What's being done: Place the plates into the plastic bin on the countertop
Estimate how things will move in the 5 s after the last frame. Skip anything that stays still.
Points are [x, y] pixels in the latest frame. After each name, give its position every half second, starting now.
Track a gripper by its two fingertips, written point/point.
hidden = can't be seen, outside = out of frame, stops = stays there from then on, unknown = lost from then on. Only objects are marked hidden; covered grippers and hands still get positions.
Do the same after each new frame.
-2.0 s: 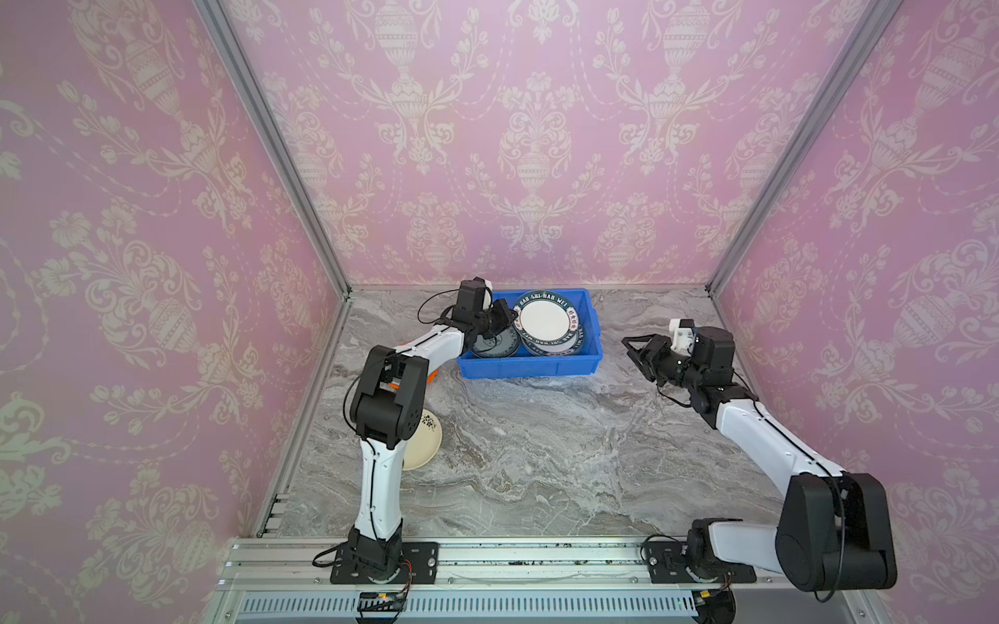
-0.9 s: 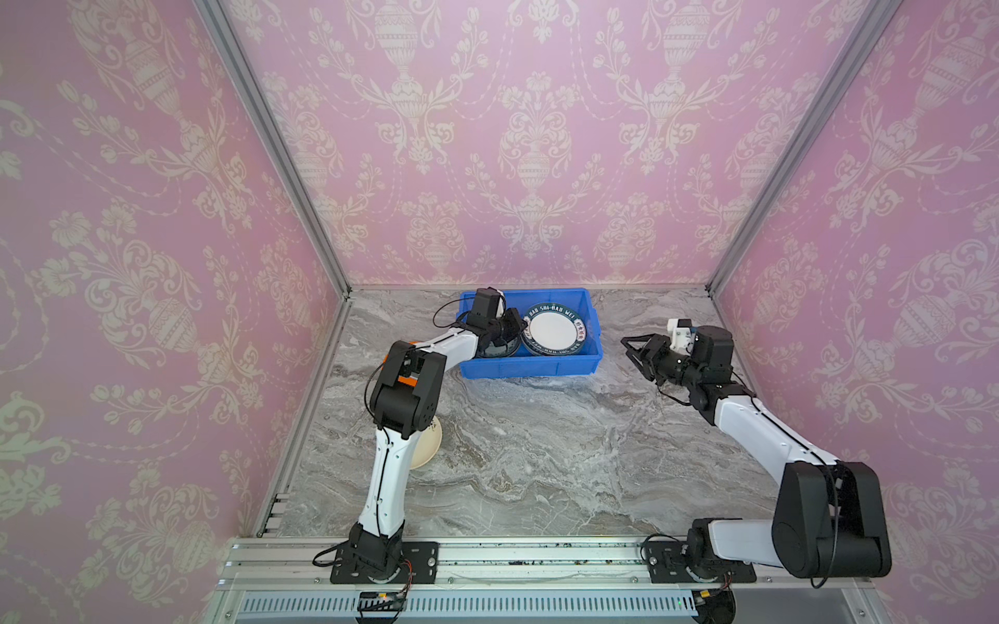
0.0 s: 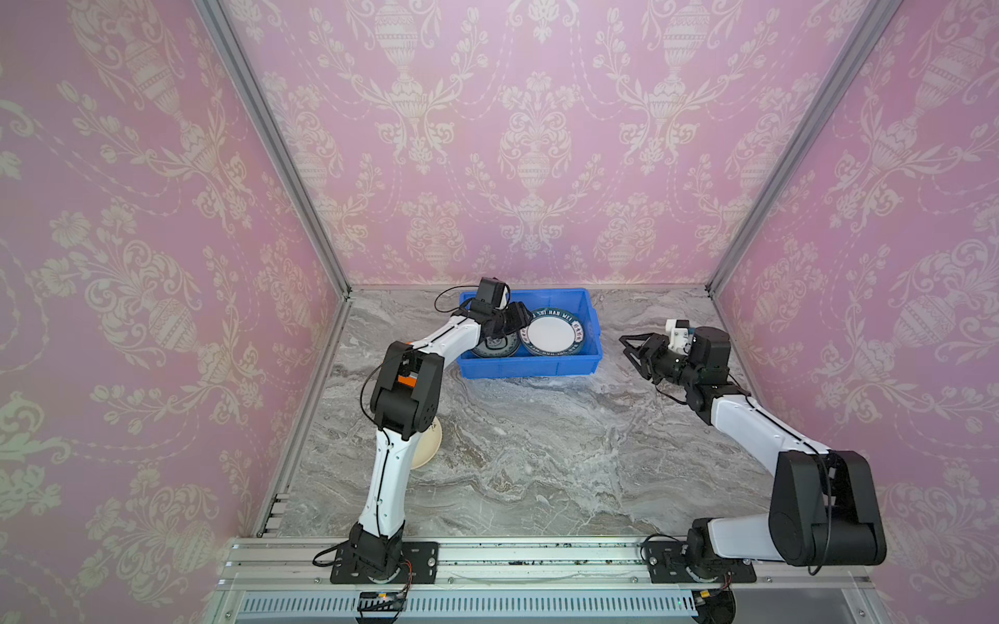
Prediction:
cream plate with dark patch: [409, 438] [409, 438] [409, 438] [409, 438] [409, 438] [409, 438] [409, 438] [409, 438] [411, 440] [418, 448] [473, 402]
robot's left gripper: [516, 324]/[532, 316] [526, 326]/[541, 319] [525, 316]/[543, 309] [497, 328]/[517, 322] [423, 359]/[441, 346] [418, 368]/[432, 353] [415, 371]/[428, 355] [414, 374]/[428, 359] [413, 375]/[428, 359] [413, 368]/[427, 352] [435, 329]/[450, 315]
robot's right gripper: [621, 338]/[625, 349] [616, 340]/[618, 351] [599, 336]/[603, 345] [538, 367]/[546, 368] [482, 426]/[490, 425] [452, 433]/[461, 432] [441, 434]/[449, 435] [434, 431]/[439, 432] [434, 432]/[436, 432] [445, 438]/[446, 438] [502, 398]/[502, 398]

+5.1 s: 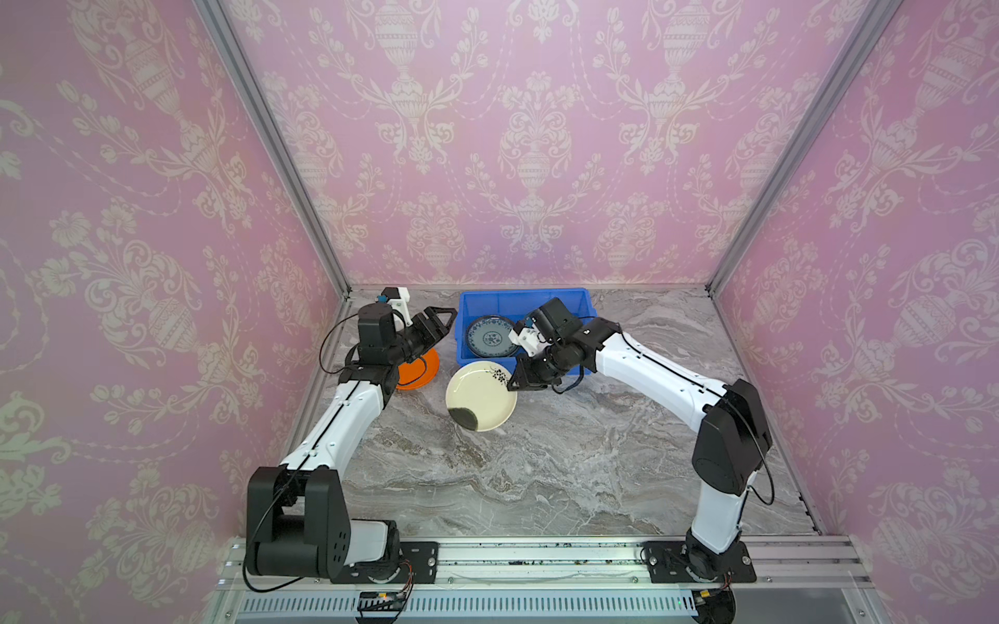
cream plate with dark patch: [481, 396] [500, 347] [498, 328] [495, 324] [494, 326] stops
robot's left gripper: [441, 326]/[456, 312] [473, 310]/[489, 298] [474, 313]/[489, 300] [472, 318]/[487, 305] [467, 321]/[482, 307] [467, 319]/[482, 306] [468, 320]/[483, 307] [459, 330]/[473, 316] [451, 340]/[465, 325] [406, 384]/[415, 365] [396, 396]/[400, 378]
robot's right gripper: [509, 388]/[510, 388] [532, 326]/[532, 327] [522, 325]/[522, 326] [518, 327]/[519, 327] [510, 327]/[514, 329] [513, 332]/[522, 336] [518, 322]/[526, 326] [505, 335]/[512, 338] [497, 322]/[503, 326] [504, 289]/[509, 294] [511, 308]/[515, 312]

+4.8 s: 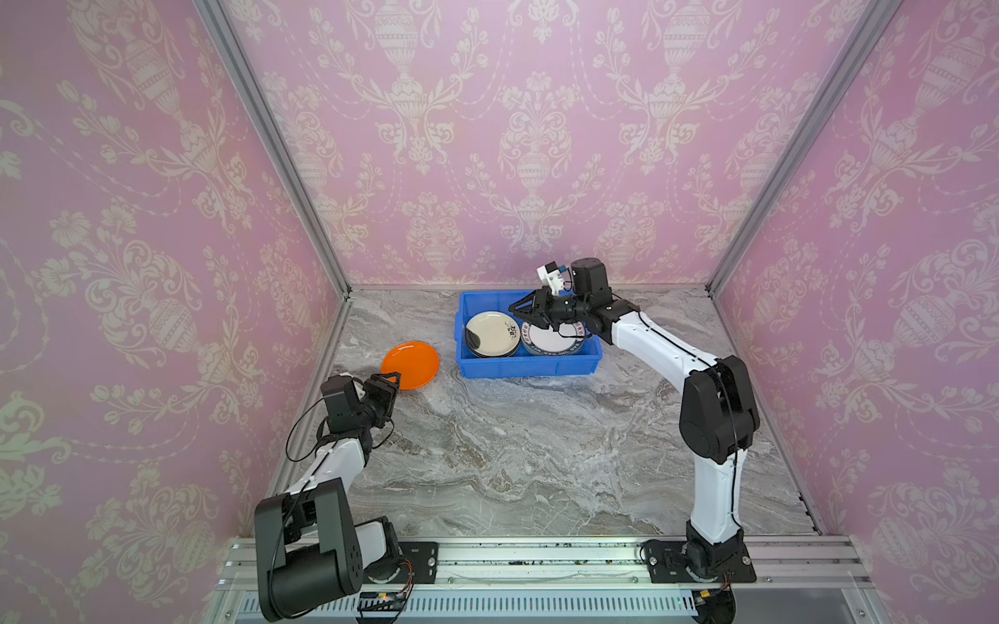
orange plate: [410, 365] [410, 365] [410, 365] [410, 365] [412, 363] [403, 333] [446, 299] [478, 298] [504, 307] [515, 308] [505, 306]
robot's left gripper: [394, 393]/[399, 375] [399, 402]/[403, 386] [400, 398]/[403, 385] [401, 389]/[402, 382] [401, 387]/[402, 384] [390, 374]/[391, 372] [417, 308]/[418, 307] [484, 318]/[485, 317] [495, 324]/[496, 323] [477, 344]/[501, 326] [457, 347]/[483, 329]
robot's right gripper: [510, 308]/[514, 312] [516, 311]/[520, 315] [518, 311]/[521, 314] [523, 310]/[526, 314] [526, 316]/[529, 320] [529, 314]/[532, 317] [527, 310]/[534, 316] [535, 310]/[543, 313] [541, 311]/[544, 312] [540, 302]/[541, 303] [524, 318]/[524, 318]

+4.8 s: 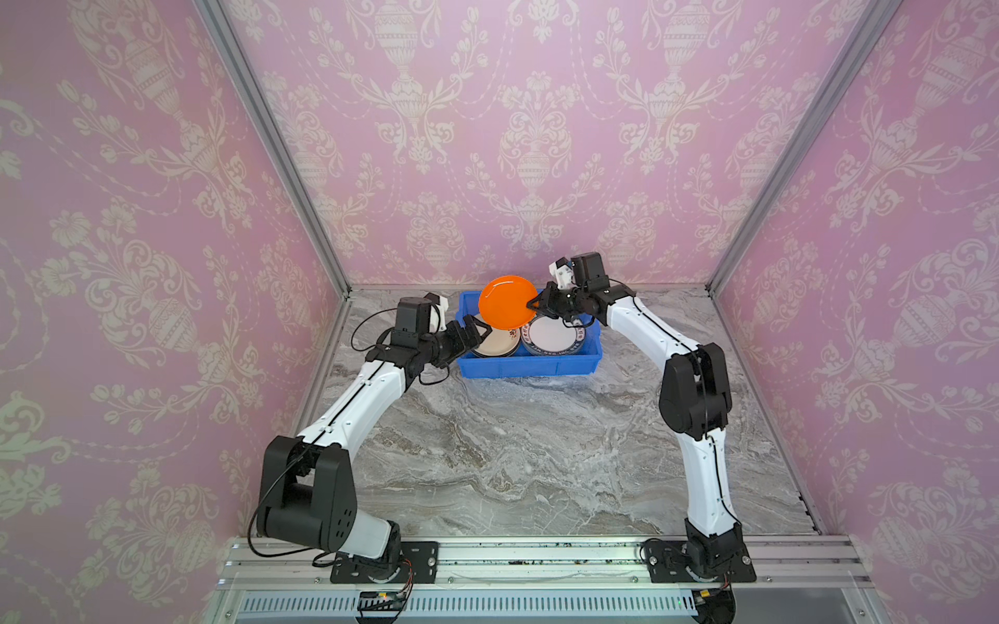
orange plate: [509, 303] [499, 311] [493, 320] [496, 328] stops
robot's right gripper: [529, 305]/[529, 305] [513, 317]/[513, 318] [509, 321]/[510, 322] [511, 326]/[519, 331] [519, 326]/[527, 329] [520, 321]/[523, 322] [518, 328]/[521, 329] [517, 331]/[519, 332] [534, 319]/[539, 321] [517, 329]/[521, 330] [512, 326]/[518, 329]

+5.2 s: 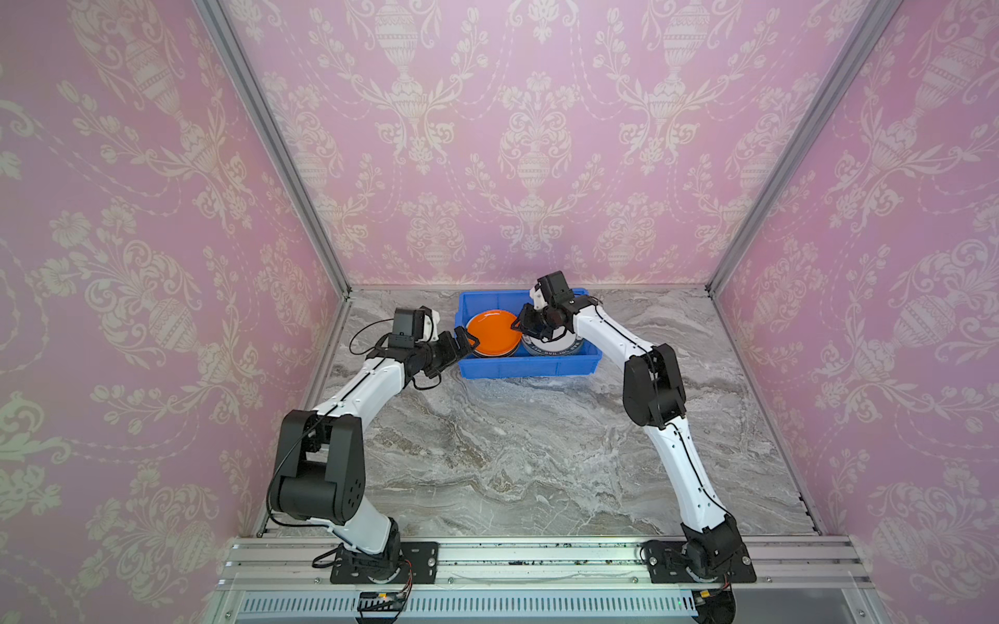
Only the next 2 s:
robot's left gripper: [452, 360]/[478, 343] [445, 357]/[473, 340] [397, 358]/[436, 352] [370, 395]/[408, 387] [370, 383]/[408, 375]
robot's right gripper: [513, 326]/[520, 330] [531, 311]/[541, 314] [585, 327]/[620, 329] [631, 358]/[670, 361] [643, 389]/[681, 393]

